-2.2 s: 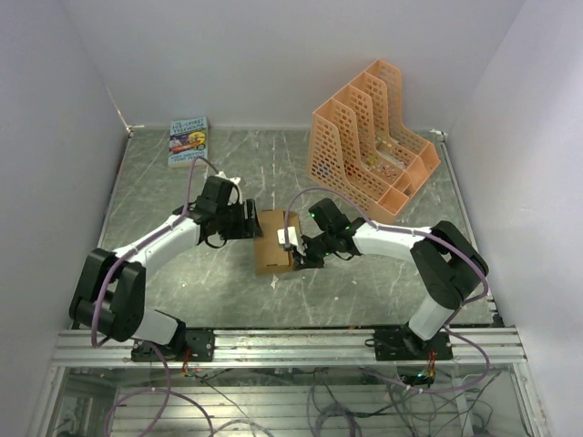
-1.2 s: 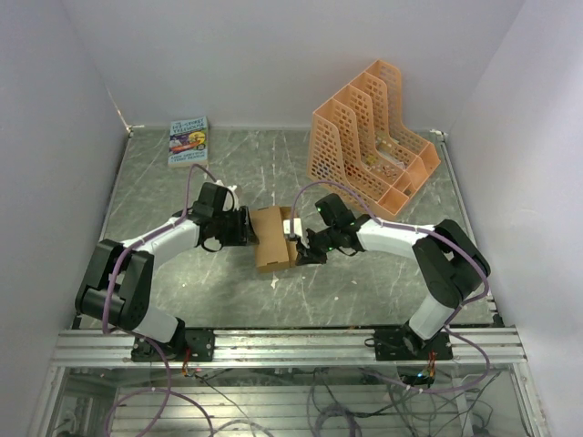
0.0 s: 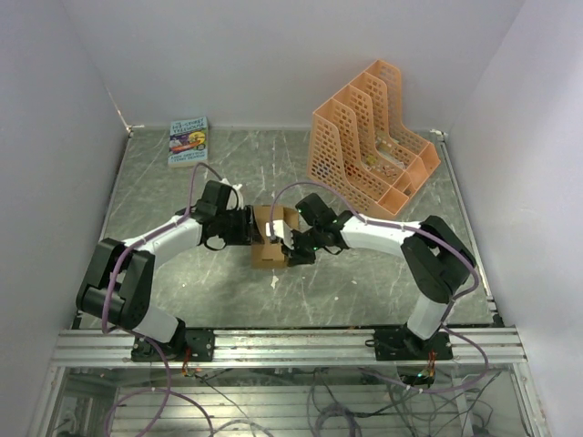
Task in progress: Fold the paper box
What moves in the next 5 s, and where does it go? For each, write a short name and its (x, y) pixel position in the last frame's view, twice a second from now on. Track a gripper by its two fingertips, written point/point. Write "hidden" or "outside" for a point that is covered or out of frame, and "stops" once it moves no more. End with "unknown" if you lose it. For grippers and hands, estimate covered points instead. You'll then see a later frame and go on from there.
brown cardboard box: (274, 237) (277, 237) (277, 237) (277, 237) (278, 237) (281, 239) (286, 237) stops
robot's left gripper: (252, 243)/(264, 242) (250, 243)/(264, 241) (243, 228)/(255, 226) (240, 232)/(254, 228) (253, 241)/(263, 238) (263, 243)/(272, 241) (265, 240)/(276, 238) (264, 218)/(279, 215) stops
robot's right gripper: (288, 265)/(288, 264) (293, 268)/(293, 259) (310, 234)/(310, 234) (309, 241)/(309, 240) (299, 240)/(300, 240) (296, 239)/(296, 239) (313, 231)/(314, 231) (308, 213)/(309, 212) (300, 212)/(301, 211) stops

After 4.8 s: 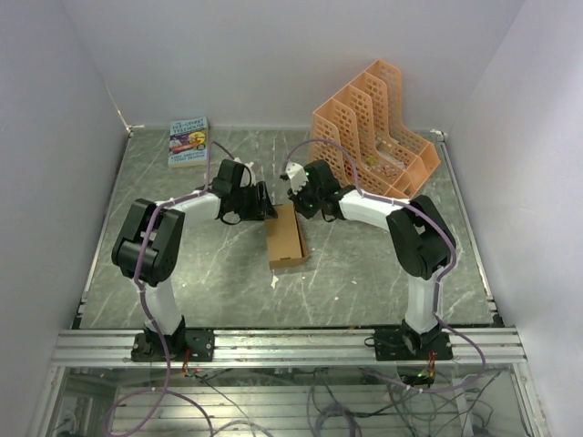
brown cardboard box: (285, 236) (285, 236) (285, 236) (286, 236) (289, 236) (293, 236) (294, 235) stops
robot's left gripper: (267, 219)/(279, 217) (252, 215)/(267, 210) (257, 245)/(274, 243) (261, 252)/(279, 249) (274, 255)/(285, 253) (278, 255)/(290, 253) (278, 254)/(290, 252) (281, 251)/(292, 249) (279, 250)/(290, 247) (284, 253)/(294, 250) (284, 250)/(295, 247)
robot's right gripper: (295, 211)/(296, 210) (313, 209)/(314, 208) (316, 245)/(317, 244) (309, 258)/(310, 257) (309, 259)/(310, 258) (315, 259)/(315, 258) (319, 263)/(319, 262) (312, 266)/(313, 266) (324, 256)/(325, 255) (318, 258)/(319, 258) (327, 251)/(328, 250)

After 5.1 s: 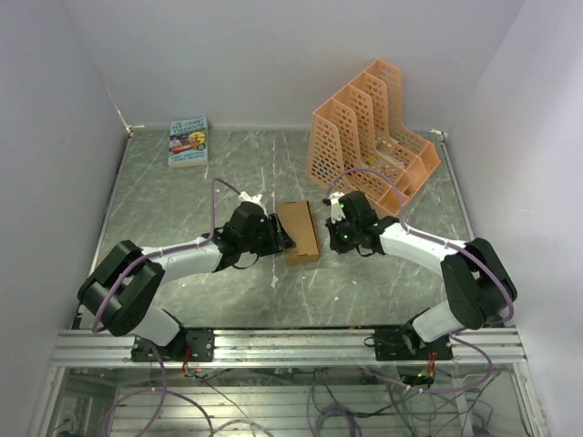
robot's left gripper: (284, 248)/(296, 245) (287, 253)/(298, 250) (267, 234)/(285, 228) (270, 213)/(288, 208) (281, 214)/(295, 210) (284, 214)/(298, 210) (272, 215)/(288, 210) (279, 223)/(293, 218) (274, 227)/(290, 223) (280, 257)/(298, 254) (280, 253)/(298, 250)
robot's right gripper: (331, 247)/(331, 247) (321, 257)/(321, 257) (331, 233)/(331, 233) (316, 204)/(317, 203) (311, 205)/(311, 205) (312, 205)/(312, 205) (325, 205)/(325, 205) (310, 223)/(311, 223) (325, 235)/(325, 235) (315, 256)/(316, 256) (324, 248)/(325, 248)

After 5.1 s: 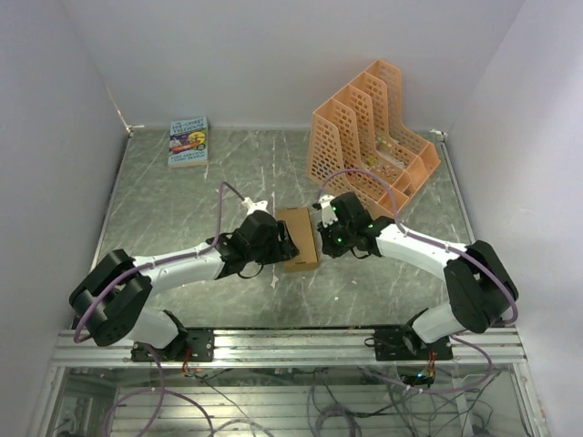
brown cardboard box: (297, 239) (301, 239) (301, 239) (302, 238) (302, 238) (302, 238) (302, 238) (302, 238) (302, 238) (301, 233) (311, 229)
robot's left gripper: (281, 255)/(298, 251) (288, 263)/(306, 260) (287, 255)/(306, 253) (288, 260)/(308, 258) (278, 247)/(302, 245) (287, 222)/(316, 217) (291, 228)/(320, 229) (272, 227)/(288, 226) (272, 244)/(275, 244) (284, 244)/(286, 243) (298, 231)/(301, 230)
robot's right gripper: (324, 251)/(324, 250) (320, 261)/(321, 260) (331, 244)/(331, 243) (320, 263)/(321, 262) (333, 232)/(336, 230) (346, 226)/(355, 215) (354, 220)/(363, 210) (340, 228)/(340, 228) (325, 237)/(325, 237) (316, 230)/(316, 230) (304, 217)/(305, 217)

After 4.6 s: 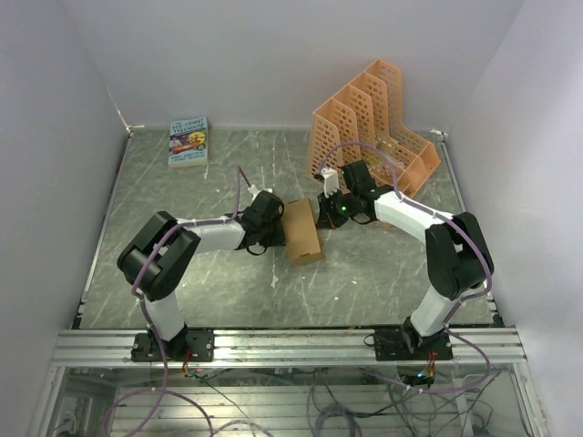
brown cardboard box: (302, 232) (312, 229) (312, 228) (311, 224) (307, 225) (301, 232) stops
robot's left gripper: (285, 242)/(288, 242) (299, 230)/(301, 230) (267, 234)/(272, 232) (288, 238)/(292, 238) (281, 248)/(287, 247) (259, 239)/(271, 236) (240, 124)/(265, 123) (210, 108)/(240, 113) (215, 115)/(245, 119) (216, 120)/(246, 124) (219, 127)/(249, 131)
robot's right gripper: (316, 226)/(316, 226) (298, 220)/(298, 220) (305, 212)/(306, 211) (335, 226)/(336, 225) (295, 208)/(295, 208) (307, 225)/(307, 224) (354, 142)/(378, 115) (386, 88)/(422, 64) (394, 83)/(432, 70) (392, 85)/(430, 72) (394, 87)/(432, 76)

